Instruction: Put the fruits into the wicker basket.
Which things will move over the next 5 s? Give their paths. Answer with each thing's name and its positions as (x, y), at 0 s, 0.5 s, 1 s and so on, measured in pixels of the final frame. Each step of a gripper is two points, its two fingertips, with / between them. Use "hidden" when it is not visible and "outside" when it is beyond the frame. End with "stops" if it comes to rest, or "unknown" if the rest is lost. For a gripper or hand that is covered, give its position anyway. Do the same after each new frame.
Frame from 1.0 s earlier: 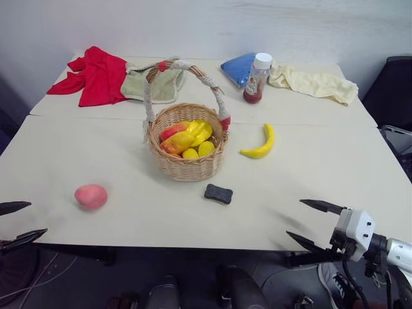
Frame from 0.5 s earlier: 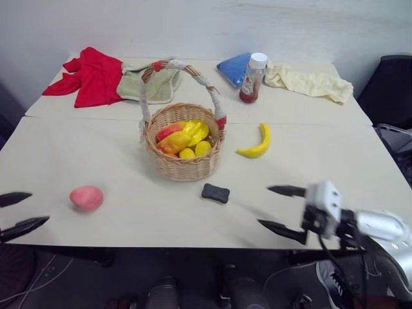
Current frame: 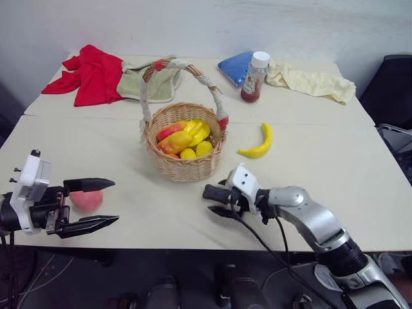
black eraser: (216, 194) (223, 196) (334, 169) (336, 174) (333, 174) (333, 176) (336, 178) (343, 182) (334, 176) (331, 174) (332, 173)
pink peach: (86, 197) (91, 196) (86, 198) (84, 200) (81, 201) (82, 200) (96, 187) (149, 141) (196, 148) (191, 148) (190, 149)
wicker basket: (184, 134) (187, 133) (182, 135) (180, 135) (178, 135) (179, 135) (183, 135) (191, 135) (180, 135) (177, 135) (175, 135)
left gripper: (116, 183)/(119, 217) (151, 174)/(153, 210) (186, 156)/(190, 197) (137, 154)/(147, 186) (100, 167)/(115, 190) (89, 178)/(105, 196) (98, 175)/(113, 189) (146, 124)/(164, 140) (177, 119)/(197, 139) (143, 130)/(160, 159) (117, 164)/(133, 190)
right gripper: (218, 183)/(207, 207) (222, 192)/(219, 201) (333, 168)/(328, 175) (337, 156)/(317, 179) (285, 161)/(271, 192) (250, 168)/(240, 203) (237, 168)/(226, 205) (266, 150)/(245, 175) (274, 142)/(251, 154) (270, 135)/(258, 139) (260, 144)/(252, 150)

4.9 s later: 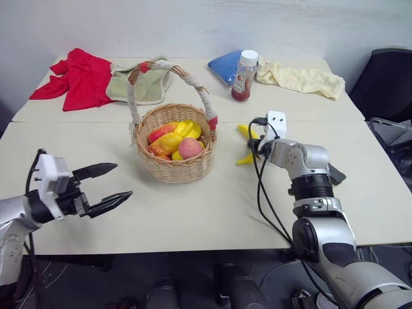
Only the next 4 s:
black eraser: (331, 173) (335, 171) (329, 169) (328, 169) (326, 168) (325, 167) (330, 170) (326, 168) (323, 166)
pink peach: (190, 149) (192, 149) (185, 149) (184, 148) (183, 147) (183, 147) (201, 155) (247, 140) (279, 127)
yellow banana: (254, 144) (285, 178) (176, 131) (172, 130) (167, 129) (164, 129) (181, 134) (239, 120) (280, 109)
wicker basket: (174, 135) (178, 135) (169, 134) (167, 134) (166, 133) (165, 133) (186, 139) (243, 125) (283, 113)
left gripper: (118, 165)/(133, 192) (115, 158)/(131, 185) (96, 157)/(116, 178) (95, 156)/(116, 178) (95, 155)/(115, 177) (96, 153)/(117, 175) (110, 147)/(128, 170) (126, 142)/(141, 166) (135, 142)/(149, 165)
right gripper: (255, 138)/(248, 144) (281, 167)/(271, 176) (178, 122)/(169, 130) (190, 118)/(180, 131) (202, 114)/(191, 132) (202, 112)/(191, 133) (216, 122)/(211, 130) (273, 118)/(263, 122) (319, 118)/(299, 124)

